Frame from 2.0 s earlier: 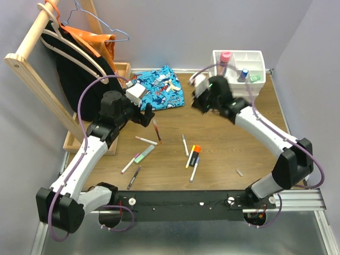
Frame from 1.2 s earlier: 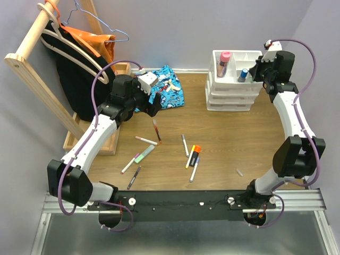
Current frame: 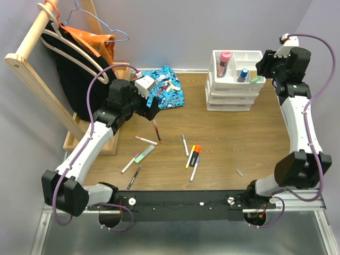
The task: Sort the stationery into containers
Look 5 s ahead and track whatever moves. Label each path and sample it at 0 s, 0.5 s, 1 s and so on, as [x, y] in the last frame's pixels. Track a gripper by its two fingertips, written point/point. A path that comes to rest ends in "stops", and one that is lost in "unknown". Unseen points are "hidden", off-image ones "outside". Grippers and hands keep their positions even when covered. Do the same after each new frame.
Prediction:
black highlighter with orange cap: [195, 156] [195, 156] [195, 156] [195, 156] [195, 156] [194, 158] [193, 155] [190, 111] [194, 60] [238, 38] [258, 38]
robot's left gripper: [146, 99]/[160, 109] [136, 117]/[149, 128] [135, 125]/[148, 137] [132, 123]/[146, 134] [131, 122]/[146, 133] [131, 122]/[146, 132] [132, 123]/[146, 133] [132, 116]/[147, 126] [133, 108]/[148, 119] [135, 106]/[150, 117] [136, 107]/[150, 117]
robot's right gripper: [257, 64]/[267, 64] [214, 101]/[221, 98] [201, 129]/[208, 126] [197, 141]/[203, 142] [198, 147]/[203, 148] [193, 151]/[199, 152] [192, 149]/[195, 149] [186, 111]/[189, 111] [194, 52]/[198, 51] [255, 17]/[258, 17] [260, 32]/[263, 32]

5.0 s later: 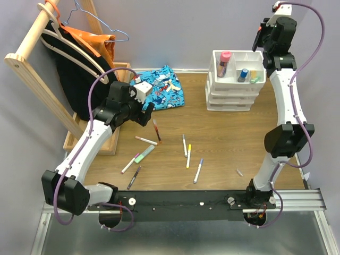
black highlighter with orange cap: [258, 38] [258, 48] [257, 53] [257, 54] stops
pale green highlighter: [144, 154] [144, 154] [144, 154] [144, 154] [144, 154] [144, 154] [144, 154] [144, 153] [148, 141] [196, 71] [250, 37]
robot's left gripper: [136, 107]/[150, 117] [137, 106]/[151, 116] [137, 106]/[151, 116] [120, 112]/[138, 123] [95, 119]/[117, 127] [71, 122]/[98, 124] [71, 125]/[97, 126] [73, 128]/[99, 128] [89, 127]/[112, 132] [119, 110]/[134, 124] [149, 100]/[160, 116]
robot's right gripper: [260, 32]/[263, 32] [259, 44]/[261, 44] [255, 47]/[262, 48] [202, 75]/[209, 71] [156, 134]/[158, 128] [150, 160]/[146, 152] [148, 160]/[143, 152] [141, 156]/[140, 154] [148, 152]/[148, 152] [207, 50]/[207, 50] [257, 28]/[257, 28]

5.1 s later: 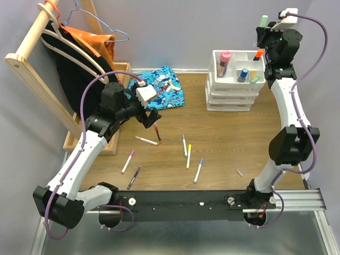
black highlighter with orange cap: [258, 57] [256, 56] [254, 55] [254, 55] [251, 57] stops
pale green highlighter: [260, 31] [261, 35] [260, 33] [264, 31] [266, 32] [263, 39] [259, 47] [258, 51] stops
robot's left gripper: [151, 99]/[162, 115] [154, 97]/[165, 113] [155, 98]/[166, 113] [156, 98]/[167, 113] [156, 97]/[167, 112] [156, 97]/[167, 112] [156, 97]/[167, 112] [155, 100]/[166, 114] [148, 110]/[159, 125] [133, 112]/[147, 127] [108, 95]/[129, 107]
robot's right gripper: [261, 28]/[261, 28] [263, 33]/[263, 33] [261, 31]/[261, 31] [264, 33]/[264, 33] [269, 29]/[269, 29] [262, 40]/[262, 40] [258, 46]/[260, 46] [260, 42]/[268, 42] [251, 52]/[258, 52] [183, 102]/[187, 96] [146, 131]/[149, 126]

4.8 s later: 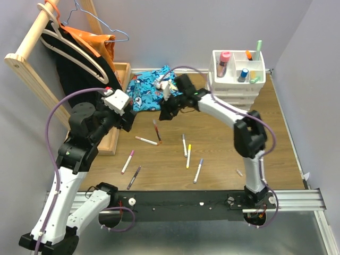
white marker with peach cap: [147, 141] [147, 141] [147, 141] [147, 141] [176, 104] [217, 55] [234, 41] [246, 37] [239, 44] [236, 52] [236, 54]
robot's left gripper: [118, 98]/[137, 111] [99, 96]/[122, 106] [99, 97]/[121, 106] [101, 99]/[123, 108] [115, 98]/[134, 113] [151, 111]/[162, 126] [159, 108]/[169, 123] [160, 106]/[171, 121] [160, 105]/[171, 120] [159, 104]/[171, 119] [142, 107]/[156, 123]
robot's right gripper: [159, 119]/[162, 114] [138, 136]/[139, 131] [139, 141]/[141, 136] [140, 139]/[140, 139] [162, 113]/[162, 113] [218, 41]/[218, 41] [248, 24]/[248, 24] [253, 25]/[253, 25] [240, 35]/[240, 35] [233, 40]/[238, 39] [233, 49]/[239, 47]

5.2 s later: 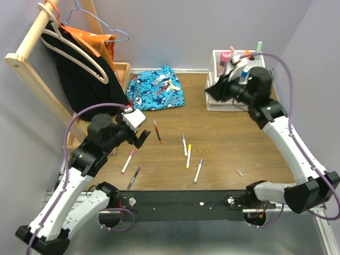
white marker with yellow cap: [189, 156] [189, 156] [189, 156] [189, 156] [188, 139] [191, 107] [218, 44] [250, 24] [244, 38] [244, 43] [241, 47]
robot's left gripper: [137, 115]/[151, 131] [123, 115]/[140, 129] [122, 121]/[139, 135] [123, 122]/[139, 136] [122, 123]/[138, 136] [132, 115]/[146, 129] [141, 104]/[155, 117] [143, 100]/[157, 114] [144, 98]/[158, 111] [144, 98]/[158, 111] [140, 101]/[154, 115]
robot's right gripper: [206, 89]/[211, 87] [183, 130]/[188, 130] [188, 139]/[191, 139] [190, 147]/[194, 147] [190, 148]/[190, 148] [191, 92]/[191, 92] [224, 29]/[224, 29] [254, 14]/[254, 14] [247, 29]/[247, 29] [241, 38]/[249, 38] [240, 41]/[249, 40]

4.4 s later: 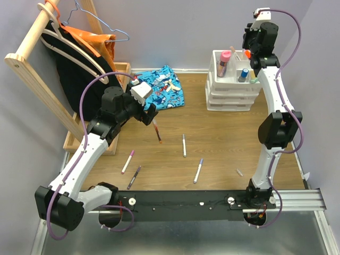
white marker with yellow cap: [245, 42] [241, 47] [238, 51] [237, 52] [237, 52] [237, 52] [237, 52] hidden [237, 52] stops
white marker with grey cap: [184, 146] [184, 146] [184, 146] [184, 146] [184, 146] [184, 146] [187, 115] [219, 39] [247, 29] [242, 42] [238, 50]
robot's left gripper: [144, 98]/[158, 111] [141, 100]/[156, 113] [135, 105]/[150, 120] [128, 108]/[144, 120] [125, 110]/[142, 121] [124, 111]/[141, 121] [133, 112]/[148, 123] [138, 102]/[152, 113] [141, 100]/[155, 111] stops
robot's right gripper: [244, 36]/[247, 36] [241, 38]/[251, 38] [207, 115]/[213, 114] [186, 137]/[195, 136] [181, 139]/[189, 138] [184, 141]/[184, 141] [175, 110]/[175, 110] [225, 30]/[225, 30] [249, 22]/[249, 22] [241, 37]/[241, 37] [236, 45]/[243, 44]

